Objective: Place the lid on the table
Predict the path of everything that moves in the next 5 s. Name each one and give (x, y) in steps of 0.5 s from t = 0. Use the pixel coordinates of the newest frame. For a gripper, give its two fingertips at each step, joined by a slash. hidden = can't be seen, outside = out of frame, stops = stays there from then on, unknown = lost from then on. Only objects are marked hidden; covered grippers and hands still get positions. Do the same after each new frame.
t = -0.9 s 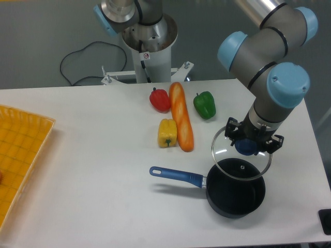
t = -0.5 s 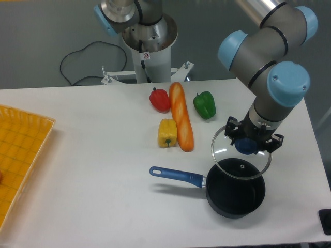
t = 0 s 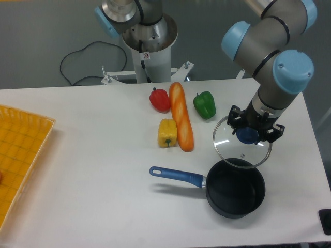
glass lid with blue knob: (243, 142) (248, 133) (255, 127) (260, 125) (259, 127) (256, 130) (254, 132) (253, 134) stops
gripper: (253, 141)/(237, 134) (255, 135)/(240, 128) (266, 125)/(252, 118) (271, 124)/(257, 117) (269, 126)/(256, 120) (265, 130)/(252, 123) (262, 131)/(250, 125) (262, 133)/(249, 126) stops

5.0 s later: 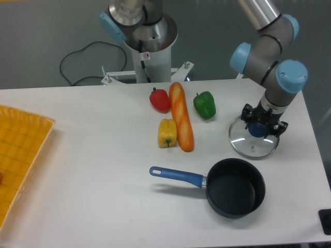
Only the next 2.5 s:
gripper: (262, 135)/(250, 128) (262, 136)/(250, 130) (263, 137)/(249, 130) (267, 138)/(246, 127) (270, 138)/(246, 126) (278, 134)/(253, 122)

